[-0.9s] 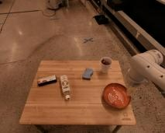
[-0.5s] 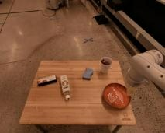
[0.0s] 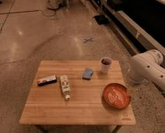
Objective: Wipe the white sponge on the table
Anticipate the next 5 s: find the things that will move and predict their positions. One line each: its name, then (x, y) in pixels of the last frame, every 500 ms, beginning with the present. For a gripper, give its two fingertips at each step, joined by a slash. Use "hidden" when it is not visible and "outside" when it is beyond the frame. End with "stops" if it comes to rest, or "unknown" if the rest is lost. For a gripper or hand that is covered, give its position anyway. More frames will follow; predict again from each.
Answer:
robot's right gripper: (126, 95)/(122, 80) (126, 95)/(122, 80) (126, 95)/(122, 80) (124, 94)/(120, 79) (109, 86)/(101, 74) (100, 80)/(91, 70) (93, 76)/(83, 69) (91, 74)/(81, 68) (90, 74)/(80, 69) (92, 74)/(82, 68) (90, 73)/(86, 71)

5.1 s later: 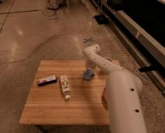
blue sponge: (88, 75) (95, 74) (102, 81) (101, 90) (92, 93) (84, 88) (81, 79) (88, 75) (97, 77) (99, 85) (94, 93)
red ceramic bowl: (117, 96) (117, 96) (117, 96) (120, 99) stops
robot's right gripper: (91, 73)/(88, 71) (98, 71)/(97, 71) (104, 77)/(104, 77) (101, 87)/(100, 87) (90, 89)/(89, 88) (83, 83)/(82, 82) (82, 75)/(81, 74) (90, 71)/(89, 70) (99, 73)/(99, 73) (100, 82)/(100, 81) (93, 90)/(91, 89)

